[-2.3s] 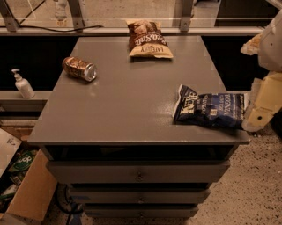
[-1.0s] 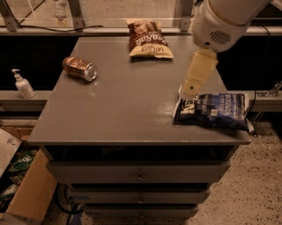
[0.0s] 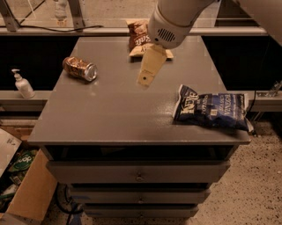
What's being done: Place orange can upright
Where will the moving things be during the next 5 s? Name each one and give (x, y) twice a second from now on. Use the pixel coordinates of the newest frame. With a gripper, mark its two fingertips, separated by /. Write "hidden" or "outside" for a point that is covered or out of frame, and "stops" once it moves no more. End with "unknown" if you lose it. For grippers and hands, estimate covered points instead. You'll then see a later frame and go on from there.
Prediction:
robot gripper: (143, 87)/(153, 30) (133, 83)/(147, 29) (112, 76)/(131, 29) (94, 76)/(115, 33) (78, 75)/(102, 36) (70, 74)/(95, 39) (68, 75)/(94, 43) (68, 78)/(94, 46) (68, 78)/(93, 47) (65, 78)/(91, 46) (59, 77)/(88, 47)

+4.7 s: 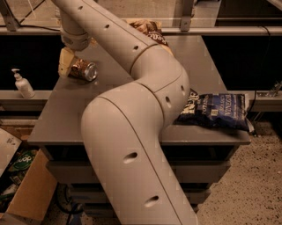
orange can: (80, 69) (80, 69) (81, 68) (82, 67) (83, 66) (87, 61) (90, 57) (92, 54) (93, 48) (87, 43) (82, 42)
robot gripper: (62, 77)/(89, 46) (58, 78)/(87, 47) (60, 76)/(85, 50) (65, 74)/(83, 54) (70, 71)/(80, 58) (73, 65)/(83, 53) (76, 59)/(85, 47) (79, 54)/(87, 44) (81, 46)/(88, 37) (75, 42)/(83, 33) (70, 44)/(78, 33)

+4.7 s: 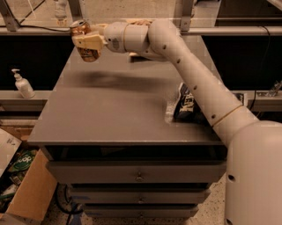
orange can: (85, 41) (80, 43) (79, 45) (79, 48) (82, 53) (87, 59) (91, 66) (95, 68) (99, 69) (103, 70) (106, 71)
robot gripper: (73, 41)/(81, 31) (69, 46)/(77, 33) (67, 49)/(76, 35) (67, 51)/(77, 37) (69, 56)/(79, 42) (74, 62)/(83, 48) (78, 69)/(87, 54) (83, 70)/(91, 56) (86, 71)/(95, 57) (89, 73)/(103, 56) (87, 77)/(116, 51)

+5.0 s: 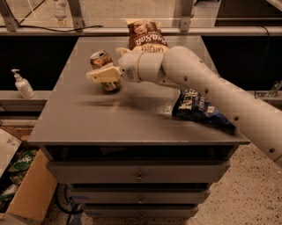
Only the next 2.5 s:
orange can: (106, 71) (108, 72) (111, 73) stops
robot gripper: (87, 77)/(116, 51) (91, 74)/(122, 42) (96, 70)/(127, 32) (111, 51)/(145, 9) (118, 44)/(152, 2) (115, 44)/(149, 3)

